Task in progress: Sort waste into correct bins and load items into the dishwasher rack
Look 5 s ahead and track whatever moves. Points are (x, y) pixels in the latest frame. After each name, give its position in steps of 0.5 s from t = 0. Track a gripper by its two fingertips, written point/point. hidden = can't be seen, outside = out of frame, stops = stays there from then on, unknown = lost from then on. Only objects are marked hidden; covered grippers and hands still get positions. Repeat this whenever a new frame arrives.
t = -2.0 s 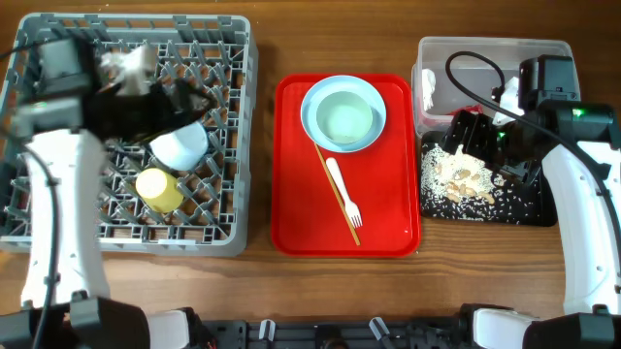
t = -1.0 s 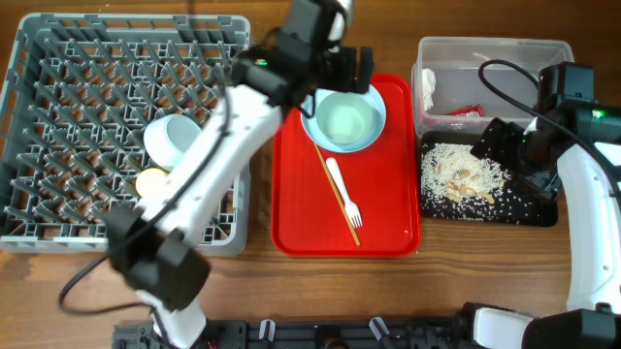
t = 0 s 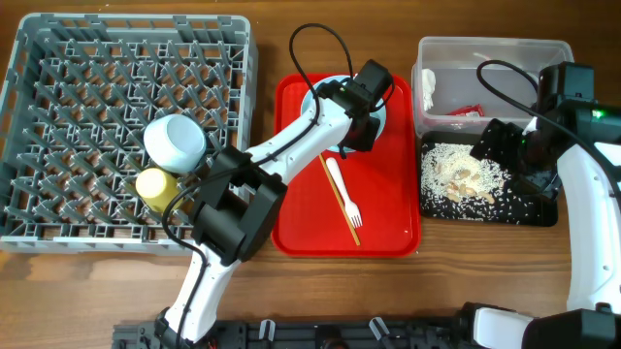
pale green bowl: (344, 117) (329, 113) (270, 79) (222, 62) (210, 70) (189, 85) (184, 90) stops
robot's left gripper: (350, 135)/(362, 140) (354, 133)/(354, 133) (314, 68)/(314, 68) (234, 44)/(234, 44) (218, 56)/(218, 56) (178, 80)/(182, 67) (137, 108)/(147, 71) (121, 89)/(146, 54) (234, 90)/(280, 77) (299, 139)/(350, 137) (294, 190)/(338, 172)

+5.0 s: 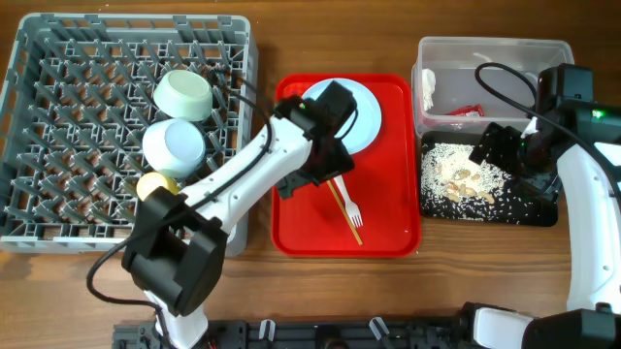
wooden chopstick: (330, 184) (330, 184) (328, 185) (317, 187) (307, 189) (279, 154) (239, 123) (228, 124) (225, 131) (224, 145) (223, 148)
robot's left gripper: (294, 190)/(338, 172) (291, 204)/(333, 186) (298, 209)/(340, 195) (311, 207)/(319, 204) (313, 205)/(314, 205) (294, 167)/(295, 167) (236, 127)/(237, 127) (224, 127)/(224, 127) (219, 133)/(229, 135) (220, 129)/(237, 131) (302, 154)/(330, 154)

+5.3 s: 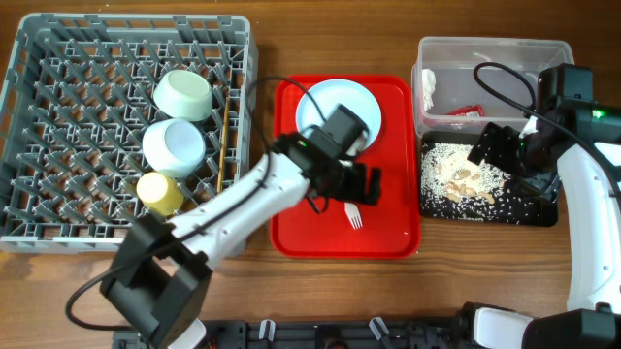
white plastic fork: (344, 194) (344, 194) (343, 195) (338, 196) (334, 197) (332, 197) (331, 197) (330, 198) (323, 191) (287, 130) (314, 107)
robot's left gripper: (336, 190)/(381, 196) (329, 206)/(368, 203) (325, 209)/(354, 205) (323, 214)/(343, 212) (321, 218)/(341, 216) (325, 218)/(338, 216) (328, 217)/(335, 217) (325, 218)/(332, 217) (319, 210)/(325, 209) (267, 161)/(273, 159) (232, 141)/(232, 141)

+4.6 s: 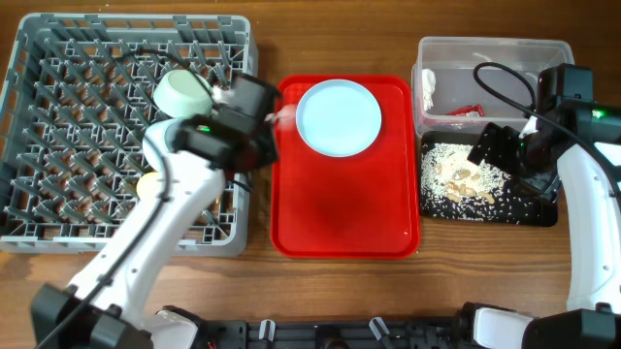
white plastic fork: (278, 115) (323, 104) (350, 98) (350, 98) (350, 98) (350, 98) (350, 98) (350, 98) (351, 97) stops
robot's left gripper: (252, 150)/(255, 149) (236, 142)/(236, 142) (246, 132)/(268, 126) (296, 57)/(316, 49) (333, 70)/(363, 62) (331, 86)/(358, 77) (333, 90)/(354, 83) (338, 90)/(357, 84) (345, 91)/(357, 87) (351, 91)/(354, 89) (356, 89)/(356, 89)

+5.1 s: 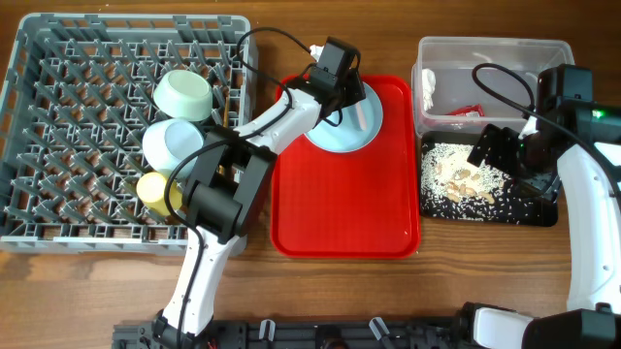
white plastic fork: (356, 95) (343, 105) (269, 97) (251, 109) (233, 122) (233, 134) (234, 137) (234, 137) (234, 137) (234, 137) hidden
light blue plate: (341, 113) (341, 113) (341, 113) (341, 113) (341, 113) (341, 113) (341, 113) (337, 116) (322, 129) (316, 133) (310, 106)
robot's left gripper: (355, 90)/(356, 90) (342, 100)/(342, 100) (263, 82)/(263, 82) (226, 99)/(226, 99) (230, 111)/(231, 111) (214, 111)/(239, 113) (267, 77)/(296, 83) (348, 114)/(375, 129) (348, 150)/(363, 159) (355, 153)/(355, 153) (362, 120)/(362, 120)

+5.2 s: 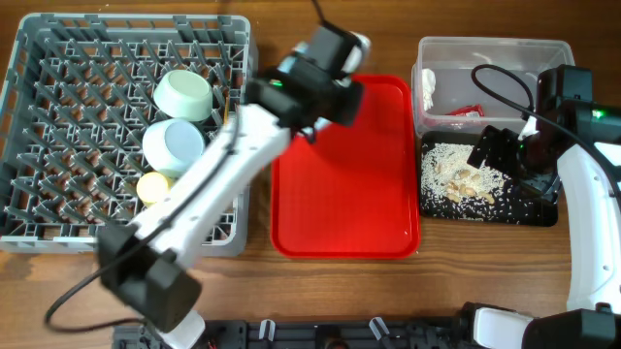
light blue plate: (306, 89) (249, 63) (236, 80) (235, 109) stops
robot's left gripper: (343, 91)/(343, 91) (269, 54)/(269, 54) (244, 61)/(244, 61) (214, 81)/(248, 64) (164, 121)/(212, 98) (152, 170)/(205, 148) (154, 184)/(210, 168) (139, 224)/(196, 215) (143, 246)/(199, 236) stops
robot's right gripper: (473, 163)/(522, 188) (473, 163)/(522, 187) (473, 163)/(522, 187) (470, 157)/(518, 182) (398, 122)/(445, 128) (400, 152)/(448, 157) (429, 166)/(483, 162) (454, 207)/(514, 202) (454, 211)/(513, 206) (454, 212)/(514, 206) (440, 216)/(500, 195)

